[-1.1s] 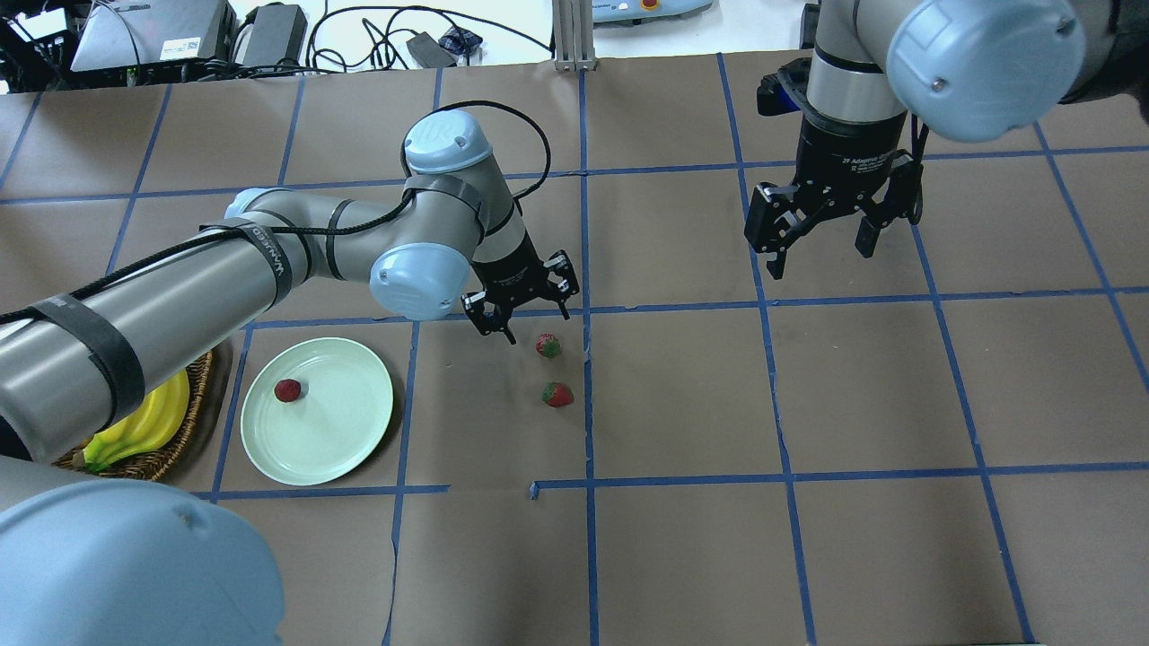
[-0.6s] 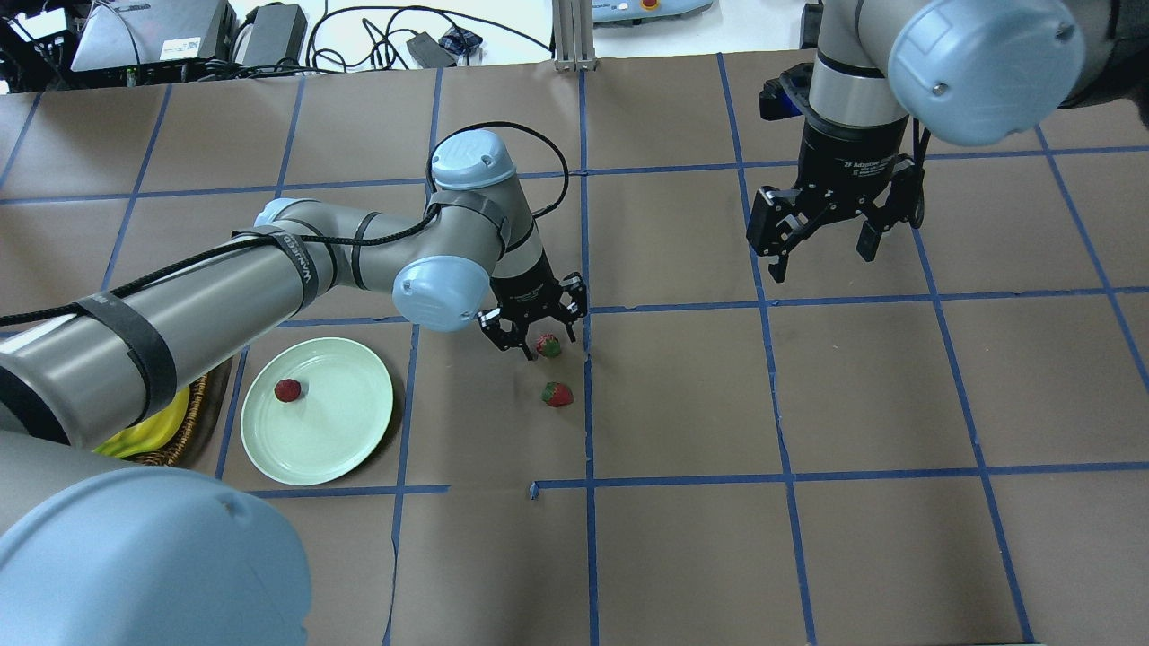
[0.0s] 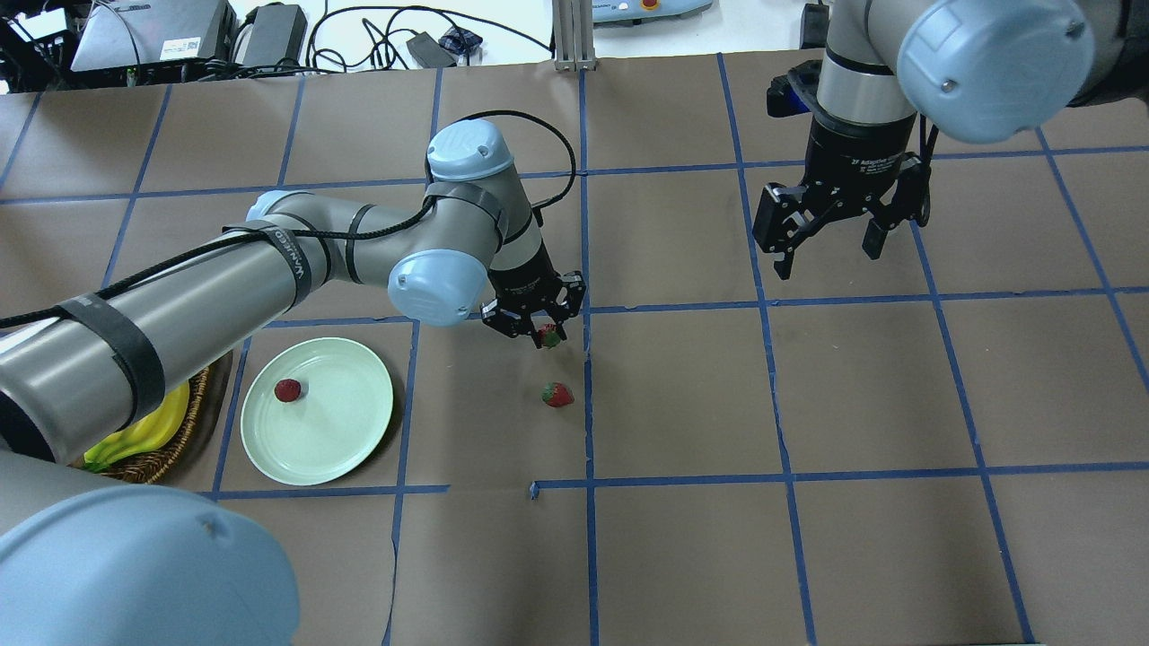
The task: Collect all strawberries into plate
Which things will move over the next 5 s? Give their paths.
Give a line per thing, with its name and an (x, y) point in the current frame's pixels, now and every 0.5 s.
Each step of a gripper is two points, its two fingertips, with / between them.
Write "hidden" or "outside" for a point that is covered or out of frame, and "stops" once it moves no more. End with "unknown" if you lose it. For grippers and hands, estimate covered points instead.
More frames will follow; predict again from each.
red strawberry with green top: (549, 334) (489, 314) (374, 336) (351, 365) (334, 394) (362, 413) stops
robot's left gripper: (540, 342)/(560, 335) (479, 318)/(501, 314) (365, 344)/(388, 346) (311, 381)/(332, 386) (291, 380)/(337, 392) (298, 349)/(363, 363) (366, 353)/(436, 351) (446, 386)/(513, 363) (497, 410)/(557, 376) (513, 410)/(569, 374) (521, 413)/(573, 379)

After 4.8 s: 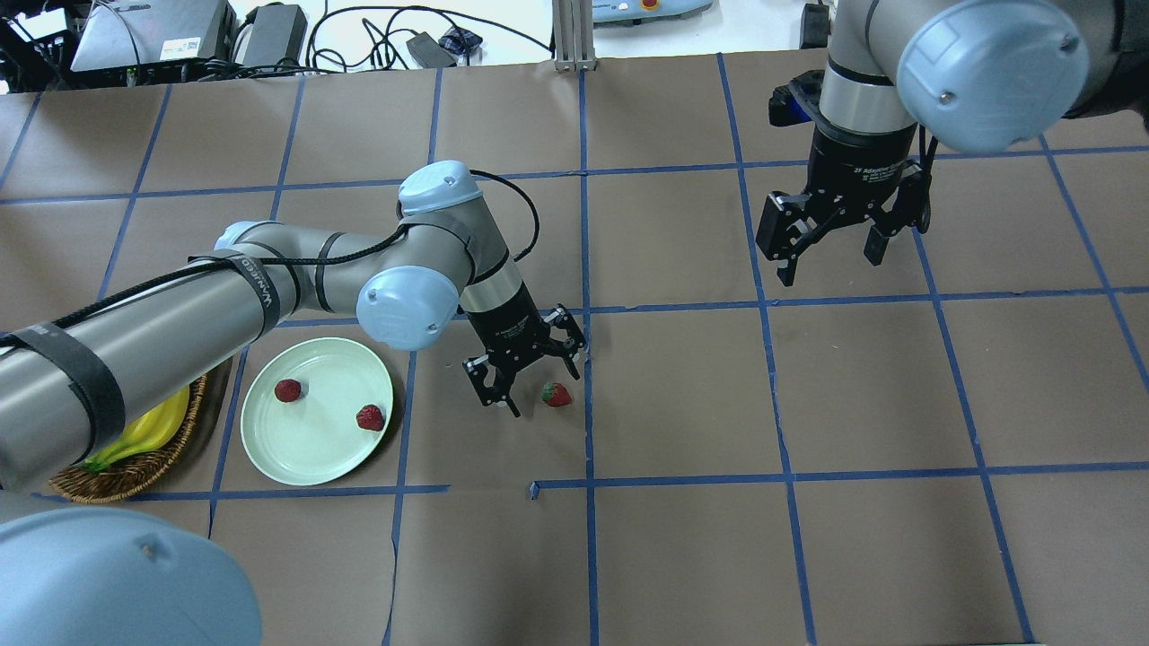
red strawberry with green top: (557, 395) (557, 395) (555, 383) (495, 357) (415, 335) (341, 362) (329, 382) (348, 379) (360, 375) stops
robot's left gripper: (518, 411)/(573, 376) (531, 410)/(569, 386) (543, 396)/(562, 384) (516, 345)/(537, 336) (403, 335)/(426, 334) (315, 361)/(338, 366) (297, 373)/(334, 381) (271, 331)/(337, 347) (238, 236)/(314, 251) (243, 219)/(327, 221) (272, 245)/(355, 248)
robot's right gripper: (788, 280)/(868, 261) (790, 280)/(870, 260) (790, 281)/(870, 261) (794, 280)/(874, 260) (803, 278)/(882, 258) (802, 277)/(882, 258) (802, 276)/(882, 257) (802, 276)/(882, 257) (803, 268)/(884, 249) (809, 221)/(897, 205) (786, 191)/(878, 184)

